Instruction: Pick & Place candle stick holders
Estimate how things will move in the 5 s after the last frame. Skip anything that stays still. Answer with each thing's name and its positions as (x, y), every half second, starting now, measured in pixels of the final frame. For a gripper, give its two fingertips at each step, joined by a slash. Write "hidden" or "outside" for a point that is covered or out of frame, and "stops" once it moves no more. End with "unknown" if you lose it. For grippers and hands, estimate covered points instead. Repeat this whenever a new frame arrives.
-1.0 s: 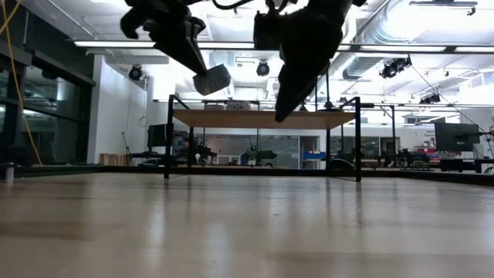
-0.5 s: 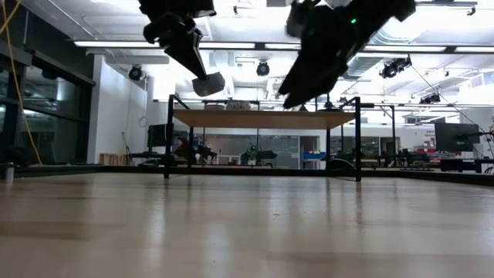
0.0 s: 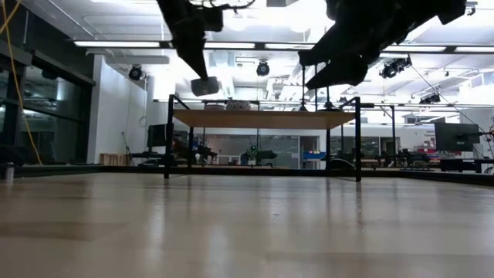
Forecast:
gray patterned round candle holder: (205, 86) (208, 96) (206, 101) (206, 104) (208, 103) stops
robot's left gripper: (205, 78)/(205, 78) (208, 88)/(208, 88) (207, 94)/(207, 94) (208, 97)/(208, 97) (210, 96)/(210, 96) stops

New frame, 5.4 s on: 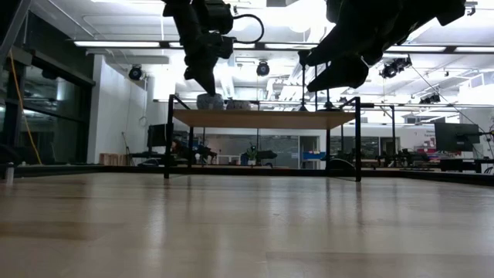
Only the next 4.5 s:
robot's left gripper: (211, 93)/(211, 93) (210, 96)/(211, 95) (210, 88)/(210, 87) (196, 39)/(195, 36) (163, 53)/(161, 49) (143, 69)/(141, 65) (136, 84)/(134, 81) (134, 93)/(132, 90) stops
robot's right gripper: (306, 64)/(306, 90) (306, 64)/(306, 90) (308, 59)/(307, 86) (323, 54)/(324, 73) (351, 43)/(346, 71) (360, 53)/(353, 81) (362, 68)/(356, 93) (367, 82)/(365, 103) (368, 90)/(366, 107) (368, 89)/(366, 107)

